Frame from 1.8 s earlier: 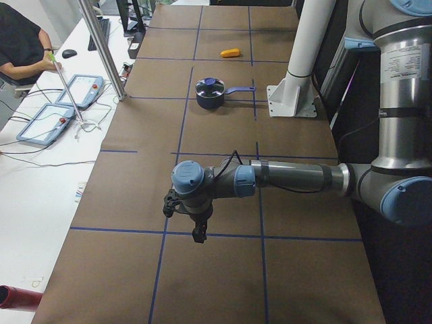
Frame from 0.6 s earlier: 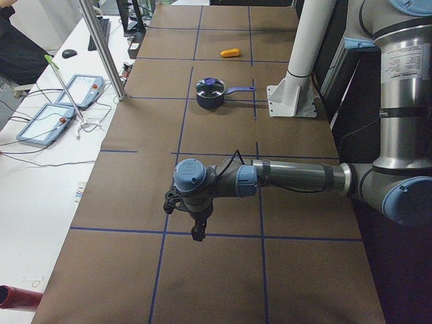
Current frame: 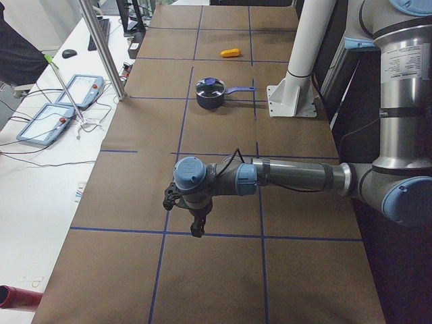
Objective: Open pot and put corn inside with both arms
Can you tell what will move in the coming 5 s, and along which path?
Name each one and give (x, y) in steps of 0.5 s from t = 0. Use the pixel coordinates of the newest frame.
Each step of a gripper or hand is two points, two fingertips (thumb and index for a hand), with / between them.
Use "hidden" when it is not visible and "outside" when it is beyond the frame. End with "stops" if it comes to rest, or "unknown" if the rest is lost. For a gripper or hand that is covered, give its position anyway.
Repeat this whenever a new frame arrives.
glass lid with blue knob: (210, 86) (210, 86) (210, 86) (210, 86) (210, 86) (210, 86) (210, 86) (210, 86) (211, 96) (212, 108) (214, 119)
robot's left gripper: (202, 232)/(209, 209) (201, 228)/(208, 205) (200, 192)/(206, 171) (200, 129)/(202, 112) (212, 95)/(213, 83) (209, 83)/(209, 72) (208, 85)/(209, 75) (209, 88)/(210, 79) (209, 86)/(210, 80) (208, 86)/(209, 79) (212, 117)/(214, 109)

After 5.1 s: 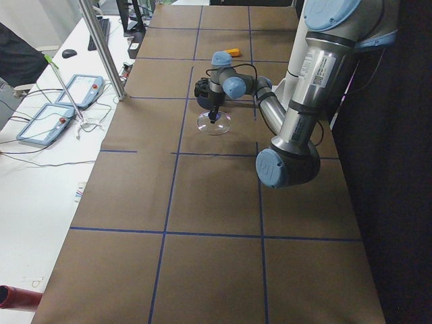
glass lid with blue knob: (214, 122) (216, 134) (216, 136) stops
yellow corn cob: (230, 53) (230, 53) (230, 53) (230, 53) (230, 53) (230, 53) (230, 53) (230, 53) (227, 56) (222, 62) (218, 70)
human hand on the right: outside outside outside outside outside outside outside outside outside (3, 22)/(0, 16) (6, 34)/(3, 30)
robot's left gripper: (213, 123)/(215, 115) (215, 135)/(217, 127) (214, 138)/(216, 129) (213, 137)/(216, 125) (212, 139)/(215, 125) (210, 147)/(212, 131) stops
robot's right gripper: (224, 6)/(223, 2) (224, 7)/(223, 3) (225, 7)/(223, 3) (225, 8)/(223, 4) (221, 20)/(221, 16) (225, 41)/(225, 37) (230, 53)/(230, 47) (231, 56)/(231, 51) (231, 57)/(231, 54) (224, 61)/(224, 59) (214, 78)/(216, 76)

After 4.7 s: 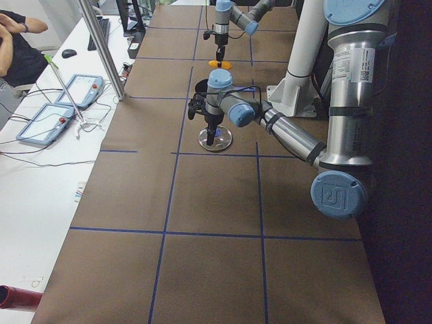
yellow corn cob: (220, 64) (217, 74) (214, 84) (211, 92) stops
human hand on the right: (3, 22)/(0, 16) (8, 42)/(6, 41) (13, 61)/(11, 66) (17, 75)/(14, 84) (15, 71)/(10, 81) (17, 75)/(18, 84) (16, 75)/(21, 81) (19, 74)/(23, 80) (22, 72)/(24, 78) (10, 43)/(10, 48) (2, 21)/(0, 25)
robot's left gripper: (209, 145)/(212, 129) (209, 145)/(212, 129) (209, 145)/(211, 129) (209, 147)/(211, 131) (207, 161)/(213, 145) (195, 191)/(204, 173) (191, 207)/(200, 186) (193, 217)/(202, 194) (197, 228)/(205, 204) stops
robot's right gripper: (219, 68)/(221, 66) (211, 83)/(214, 81) (209, 90)/(212, 87) (210, 91)/(214, 87) (211, 61)/(215, 57) (217, 28)/(217, 24) (225, 12)/(223, 8) (228, 7)/(226, 2) stops

